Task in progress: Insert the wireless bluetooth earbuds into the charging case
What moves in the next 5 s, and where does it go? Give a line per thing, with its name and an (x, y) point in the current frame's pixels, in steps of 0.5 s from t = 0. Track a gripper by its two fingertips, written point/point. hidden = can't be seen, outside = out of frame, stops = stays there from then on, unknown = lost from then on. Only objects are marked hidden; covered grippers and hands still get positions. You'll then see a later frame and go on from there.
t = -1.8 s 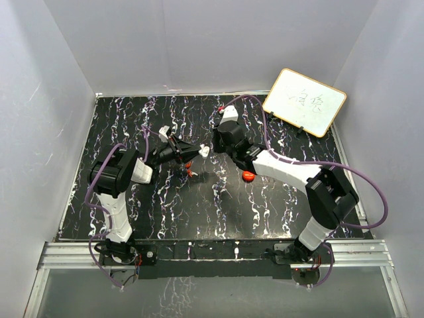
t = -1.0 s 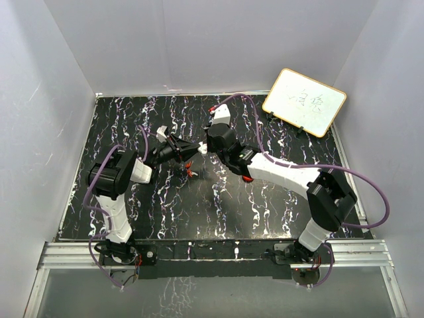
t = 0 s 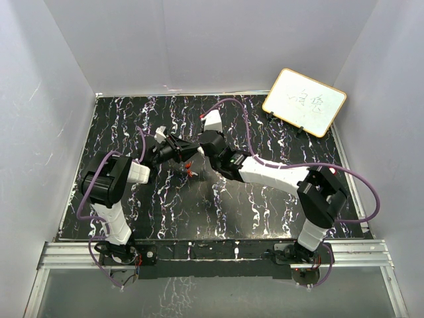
robot's right gripper: (208, 139)/(211, 139) (207, 139)/(210, 139) (206, 141)/(209, 141) (206, 141)/(208, 140) (206, 141)/(208, 141) (207, 141)/(210, 140) (232, 131)/(246, 131) (239, 138)/(252, 139) (234, 132)/(247, 133) (230, 130)/(243, 131) (220, 134)/(233, 134)

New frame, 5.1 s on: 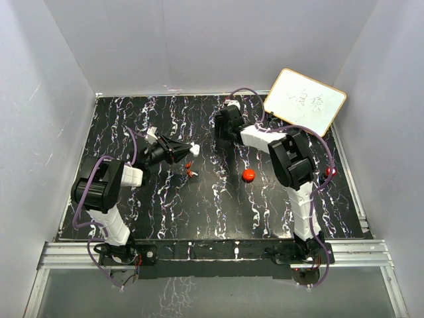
white earbud: hidden hidden hidden hidden hidden hidden hidden hidden hidden (222, 127) (215, 137)
robot's right gripper: (216, 136)/(229, 136) (212, 135)/(225, 134) (223, 127)/(231, 126) (225, 134)/(232, 132) (224, 136)/(230, 134) (224, 135)/(229, 133) (224, 136)/(228, 135) (225, 135)/(227, 135) (227, 137)/(228, 136) (222, 128)/(224, 127) (214, 138)/(215, 137)

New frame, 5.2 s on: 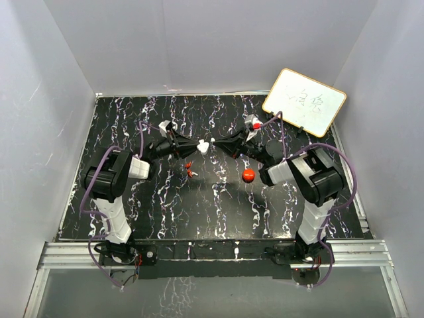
white charging case: (203, 147) (204, 148) (205, 148) (205, 148) (205, 148) (205, 148) (205, 148) (205, 148) (202, 146) (184, 141) (175, 138)
white earbud: (213, 140) (211, 143) (209, 143) (207, 143) (206, 143) (206, 143) (206, 143) (205, 142) (201, 141) (183, 137) (172, 133)
robot's left gripper: (200, 146)/(200, 142) (202, 147)/(202, 144) (203, 148)/(203, 144) (204, 147)/(203, 144) (204, 147)/(203, 144) (204, 147)/(203, 144) (204, 147)/(203, 143) (203, 146)/(203, 143) (201, 145)/(200, 141) (181, 141)/(180, 137) (171, 137)/(170, 134)
robot's right gripper: (213, 142)/(214, 140) (212, 145)/(212, 144) (209, 144)/(210, 143) (207, 145)/(208, 143) (207, 145)/(207, 143) (207, 145)/(207, 143) (207, 144)/(208, 142) (207, 146)/(209, 142) (212, 141)/(214, 136) (211, 135)/(219, 129) (202, 170)/(209, 165)

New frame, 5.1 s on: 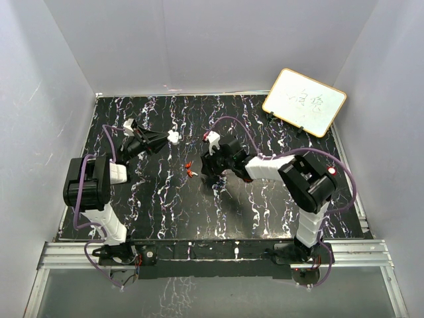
robot's right gripper: (202, 171)/(209, 166) (198, 171)/(206, 164) (193, 177)/(200, 169) (197, 167)/(204, 162) (190, 172)/(196, 168) (189, 177)/(196, 172) (188, 178)/(195, 173) (187, 176)/(192, 172) (187, 176)/(191, 172) (187, 175)/(190, 172) (193, 173)/(195, 171)

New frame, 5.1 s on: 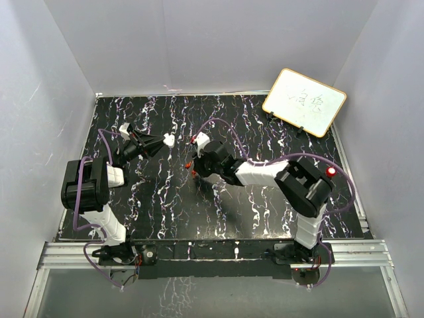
white charging case: (169, 140) (180, 141) (191, 145) (193, 144) (195, 144) stops
white earbud: (167, 135) (178, 136) (190, 140) (192, 139) (194, 139) (195, 139) stops
robot's left gripper: (166, 140)/(165, 137) (175, 140)/(174, 137) (190, 145)/(190, 141) (191, 143)/(191, 139) (193, 144)/(193, 140) (195, 144)/(194, 141) stops
robot's right gripper: (194, 169)/(197, 167) (198, 144)/(201, 142) (200, 134)/(203, 132) (199, 139)/(202, 137) (197, 142)/(200, 139) stops

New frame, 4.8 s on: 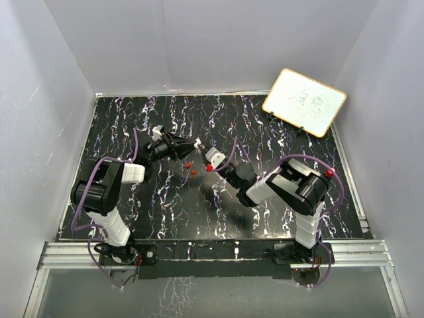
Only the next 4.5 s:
white charging case: (197, 144) (197, 144) (197, 144) (197, 144) (198, 144) (198, 144) (200, 141) (201, 138) stops
white earbud: (197, 140) (197, 140) (197, 140) (197, 140) (197, 139) (197, 139) (199, 136) (200, 134) stops
white earbud: (199, 142) (199, 142) (199, 142) (199, 142) (200, 142) (201, 142) (203, 139) (205, 136) stops
robot's left gripper: (197, 145)/(196, 141) (197, 145)/(196, 141) (197, 145)/(197, 141) (197, 145)/(197, 141) (197, 145)/(197, 141) (197, 144)/(196, 140) (198, 148)/(198, 144) (199, 138)/(199, 135) stops
robot's right gripper: (197, 144)/(200, 142) (197, 144)/(200, 142) (197, 145)/(200, 142) (197, 145)/(200, 142) (197, 145)/(200, 142) (197, 145)/(201, 141) (212, 116)/(221, 111) (223, 128)/(238, 124) (215, 144)/(229, 141) (209, 154)/(222, 150)

